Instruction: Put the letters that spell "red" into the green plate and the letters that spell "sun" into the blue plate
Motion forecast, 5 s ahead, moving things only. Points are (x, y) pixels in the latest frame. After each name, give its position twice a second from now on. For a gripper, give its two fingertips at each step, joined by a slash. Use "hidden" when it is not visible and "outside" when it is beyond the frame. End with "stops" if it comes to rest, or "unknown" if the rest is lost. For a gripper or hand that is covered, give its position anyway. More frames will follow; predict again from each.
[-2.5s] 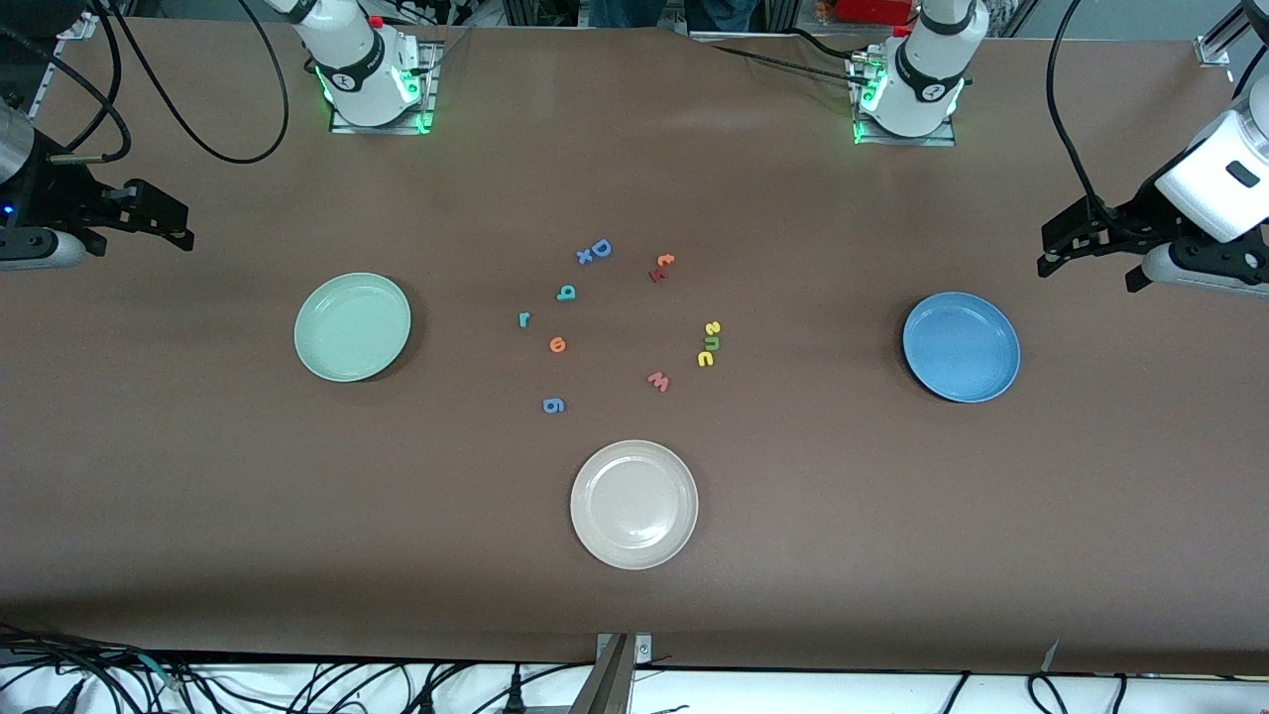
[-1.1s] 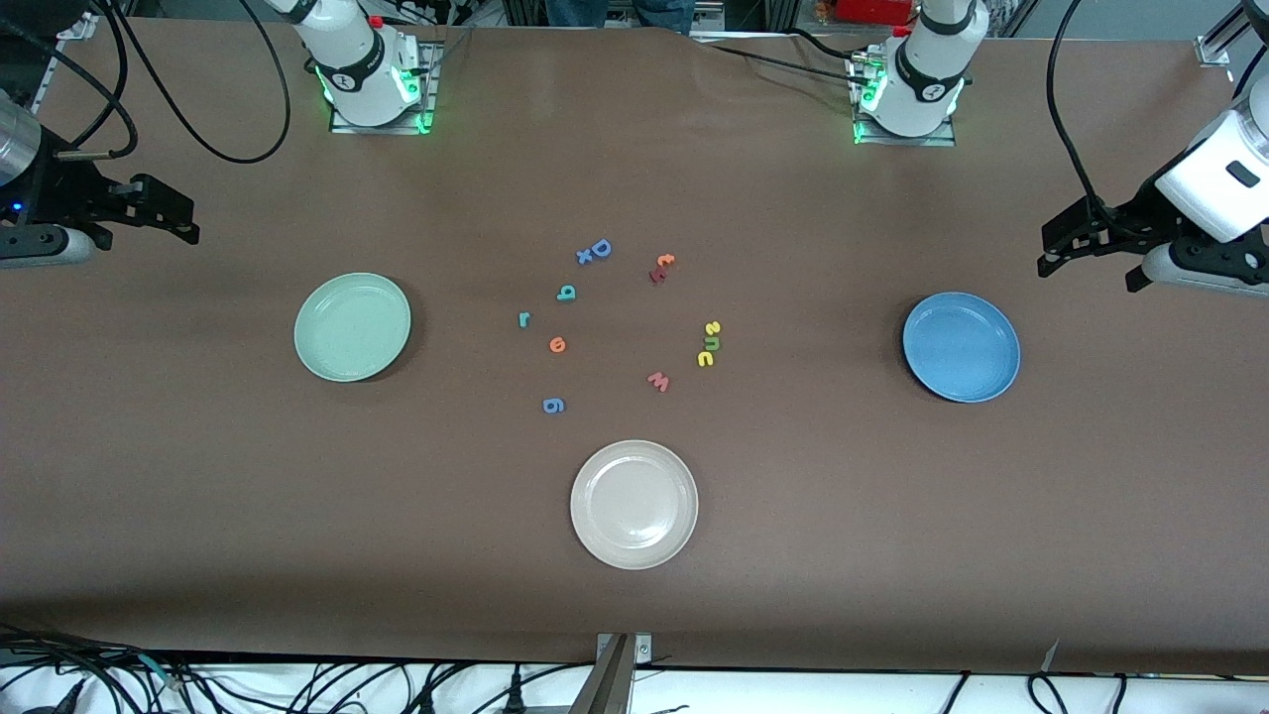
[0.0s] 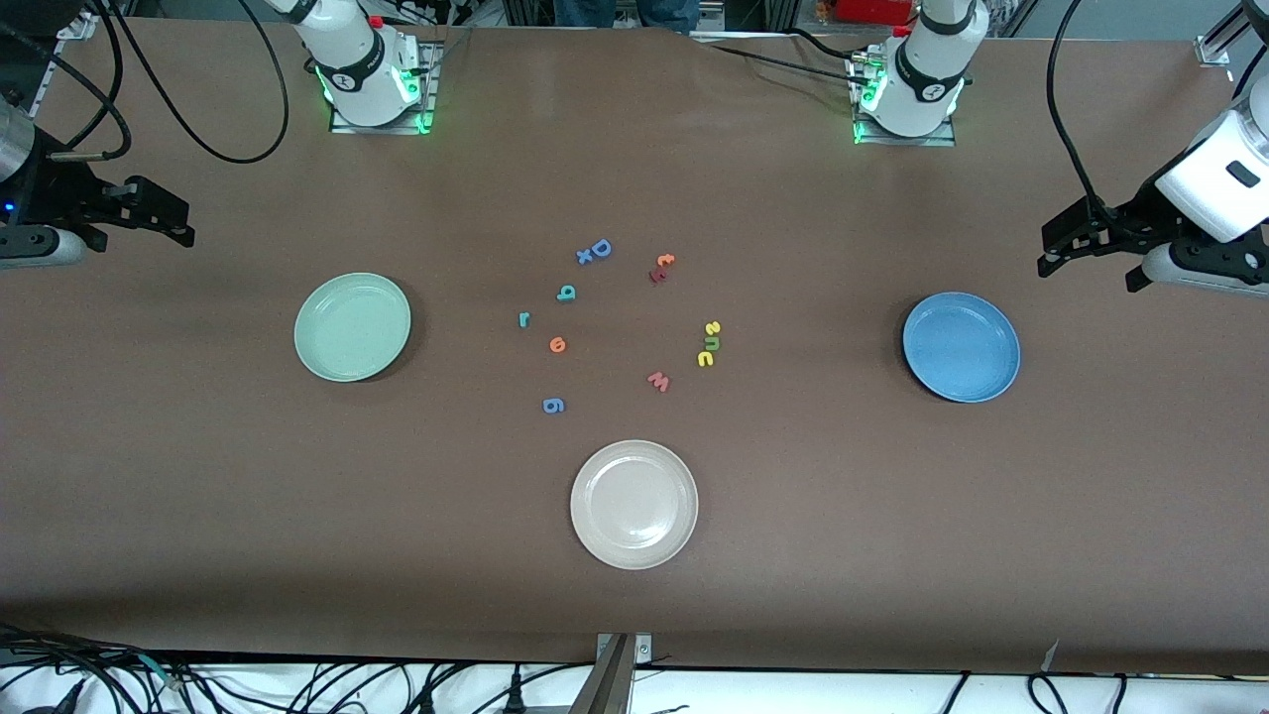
orange letter e: (557, 345) (557, 345) (557, 345) (557, 345) (557, 345) (557, 345) (557, 345) (557, 345) (557, 345) (557, 345) (526, 347)
robot's left gripper: (1043, 269)/(1123, 283) (1043, 269)/(1123, 283) (1043, 269)/(1123, 283) (1043, 269)/(1123, 283) (1043, 269)/(1124, 283) (1045, 269)/(1125, 283) (1048, 279)/(1127, 292) (1002, 317)/(1072, 328) (946, 340)/(1011, 354) (853, 363)/(911, 373) (775, 343)/(833, 344)
robot's right gripper: (110, 245)/(189, 240) (109, 245)/(189, 241) (127, 241)/(205, 236) (256, 249)/(329, 247) (390, 292)/(454, 295) (487, 306)/(542, 316) (525, 326)/(575, 338) (526, 336)/(575, 348) (533, 340)/(574, 350) (547, 344)/(569, 350) (548, 347)/(562, 351)

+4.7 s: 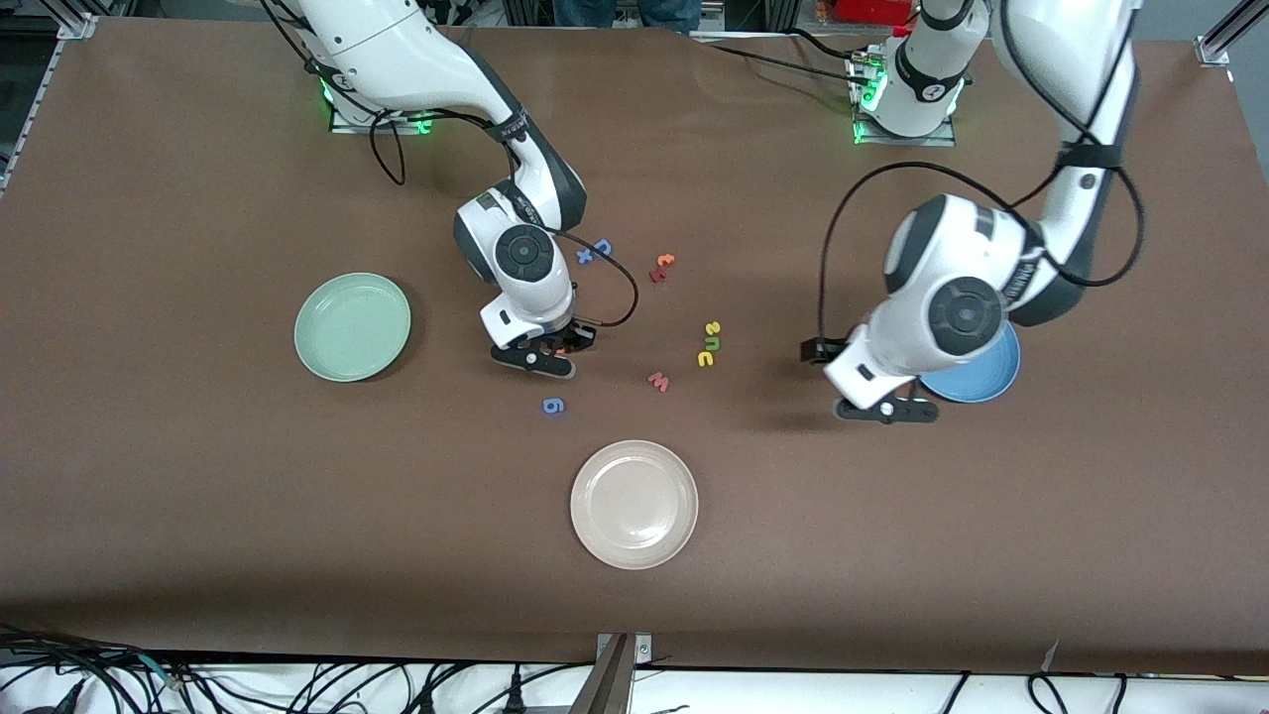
orange letter e: (557, 345) (499, 349) (441, 353) (410, 355) hidden hidden hidden hidden hidden hidden (357, 335)
robot's left gripper: (810, 354)/(869, 357) (759, 356)/(815, 356) (746, 349)/(798, 351) (711, 333)/(760, 329) (698, 336)/(744, 330) (706, 347)/(748, 343) (704, 346)/(745, 341) (699, 342)/(737, 338) (708, 344)/(724, 342) (716, 353)/(730, 351) (770, 382)/(786, 383)
robot's right gripper: (551, 346)/(565, 349) (532, 348)/(547, 351) (447, 347)/(463, 348) (367, 339)/(383, 337) (341, 329)/(356, 327) (346, 329)/(361, 327) (342, 334)/(370, 331) (343, 331)/(391, 328) (406, 308)/(455, 311) (468, 303)/(506, 306) (493, 314)/(521, 315)

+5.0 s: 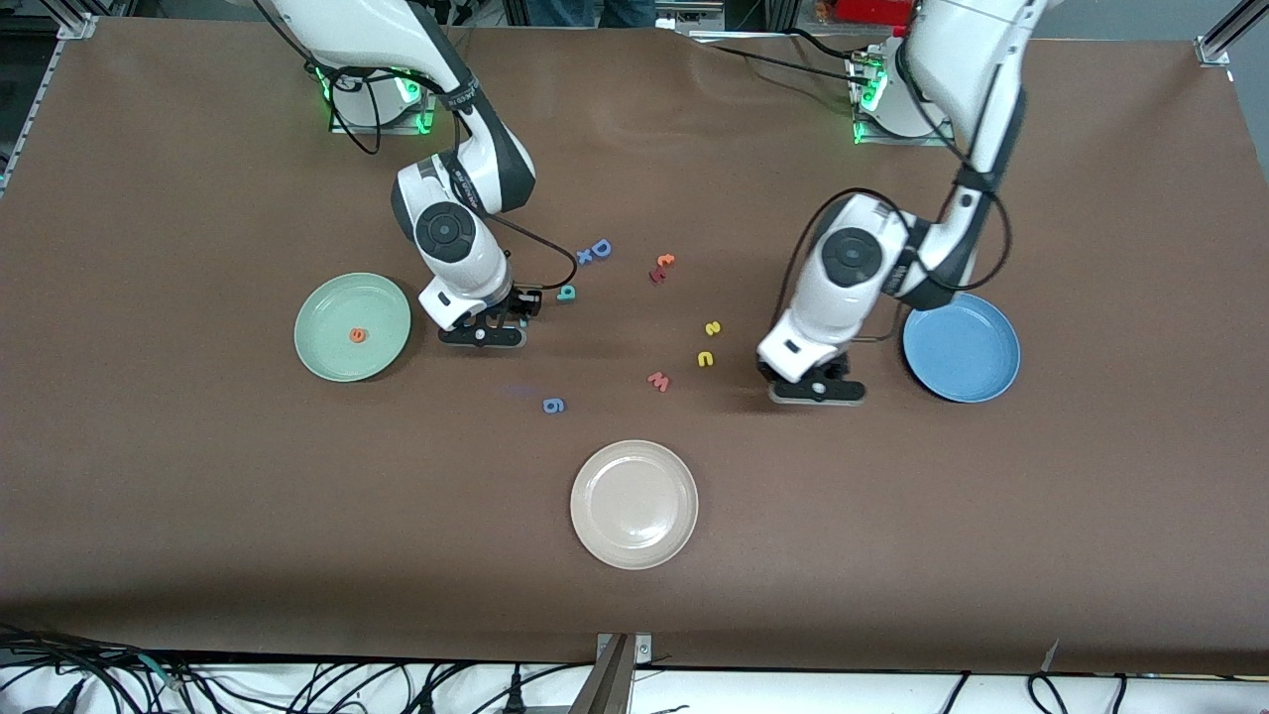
robot's left gripper: (779, 385)/(795, 385) (894, 388)/(910, 391) (958, 358)/(974, 363) (951, 351)/(966, 356) (939, 354)/(963, 363) (905, 360)/(956, 380) (822, 346)/(873, 365) (749, 342)/(800, 355) (706, 354)/(757, 359) (688, 363)/(737, 357) (687, 359)/(730, 355)
robot's right gripper: (494, 315)/(522, 317) (506, 319)/(532, 321) (512, 318)/(534, 321) (518, 319)/(528, 320) (515, 318)/(524, 319) (444, 318)/(454, 317) (364, 321)/(374, 319) (333, 316)/(342, 314) (329, 312)/(339, 310) (312, 312)/(351, 305) (326, 314)/(378, 308)

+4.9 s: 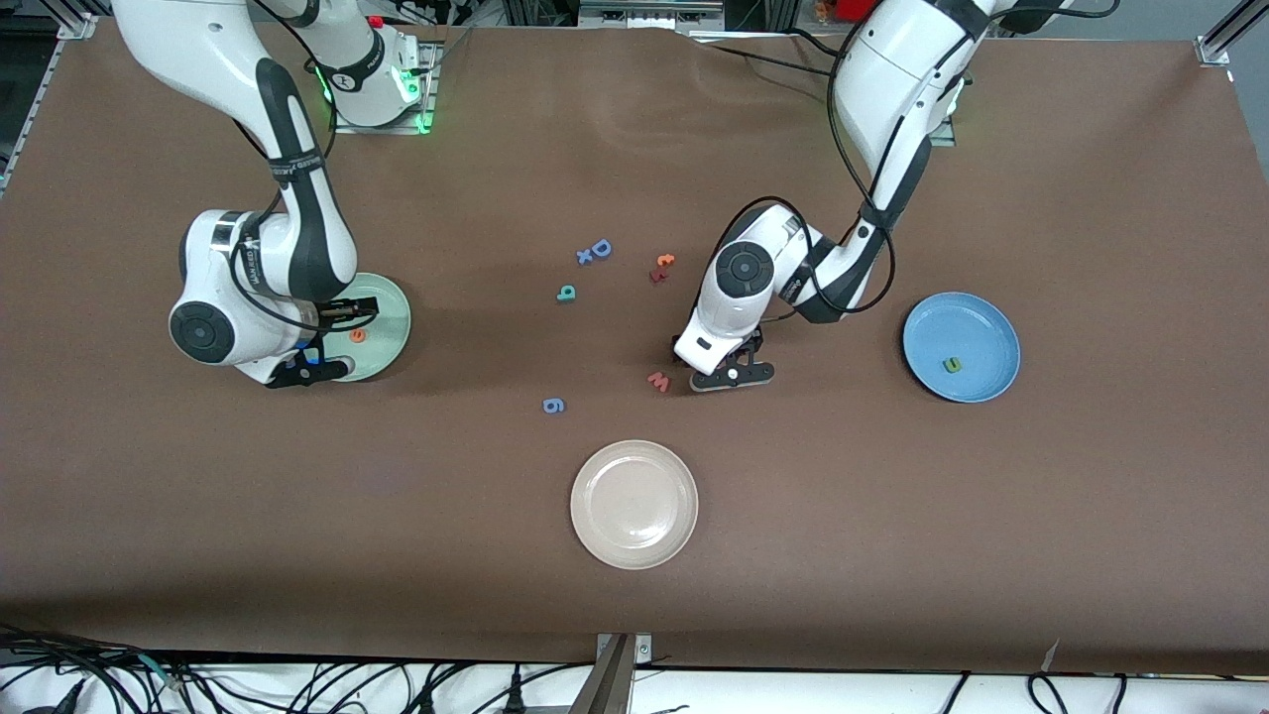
robot's left gripper: (686, 358)/(730, 353) (700, 363)/(715, 361) (708, 368)/(722, 367) (793, 402)/(808, 405) (896, 392)/(910, 398) (959, 372)/(972, 380) (947, 356)/(977, 374) (898, 358)/(945, 384) (791, 340)/(841, 353) (732, 324)/(782, 321) (702, 328)/(749, 313)
robot's right gripper: (317, 314)/(368, 307) (397, 304)/(451, 308) (489, 283)/(537, 304) (540, 278)/(576, 305) (556, 280)/(579, 309) (556, 282)/(573, 307) (560, 283)/(574, 305) (564, 289)/(572, 301) (543, 291)/(553, 303) (448, 295)/(462, 305) (357, 305)/(373, 310)

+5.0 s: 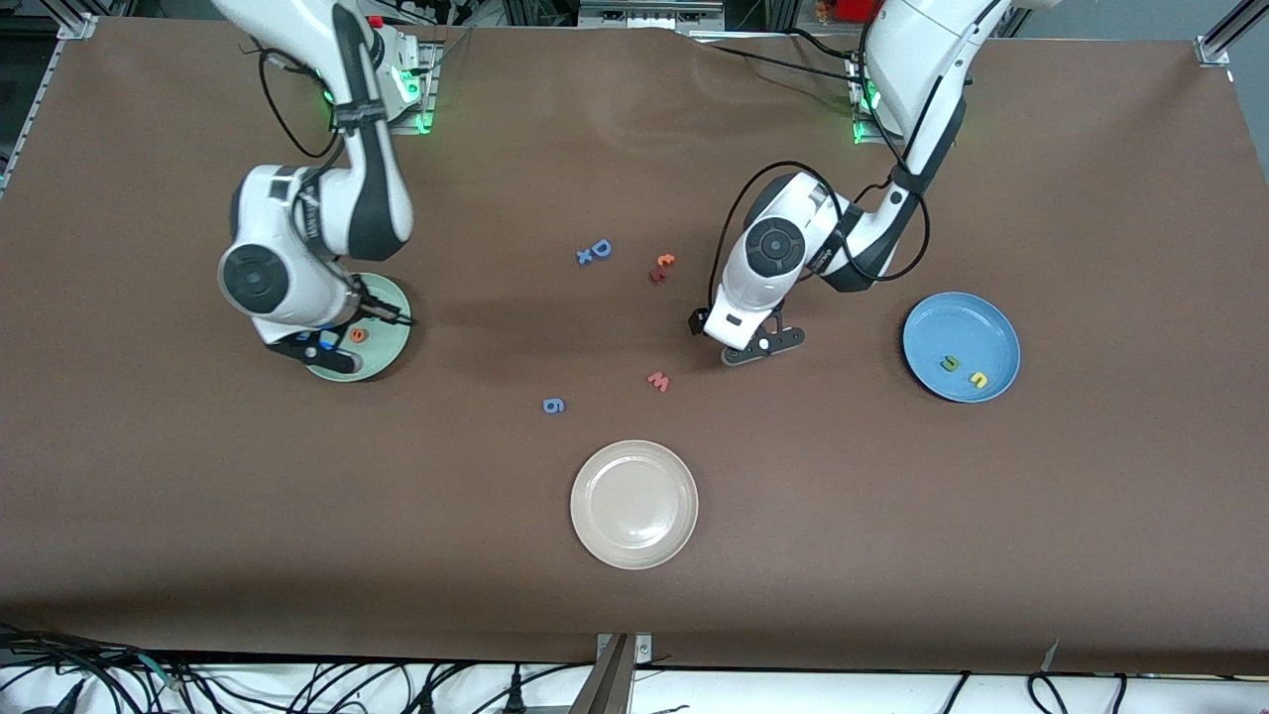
robot's left gripper: (703, 327)/(750, 314) (693, 327)/(739, 313) (693, 326)/(733, 314) (701, 326)/(718, 321) (712, 333)/(726, 330) (845, 372)/(860, 373) (946, 376)/(961, 383) (948, 361)/(977, 376) (959, 356)/(1010, 383) (1025, 331)/(1094, 357) (1056, 338)/(1134, 354)
robot's right gripper: (362, 304)/(378, 310) (355, 305)/(370, 309) (365, 306)/(391, 312) (352, 311)/(401, 322) (339, 317)/(395, 324) (297, 309)/(362, 310) (252, 275)/(325, 270) (152, 238)/(228, 240) (114, 230)/(192, 229) stops

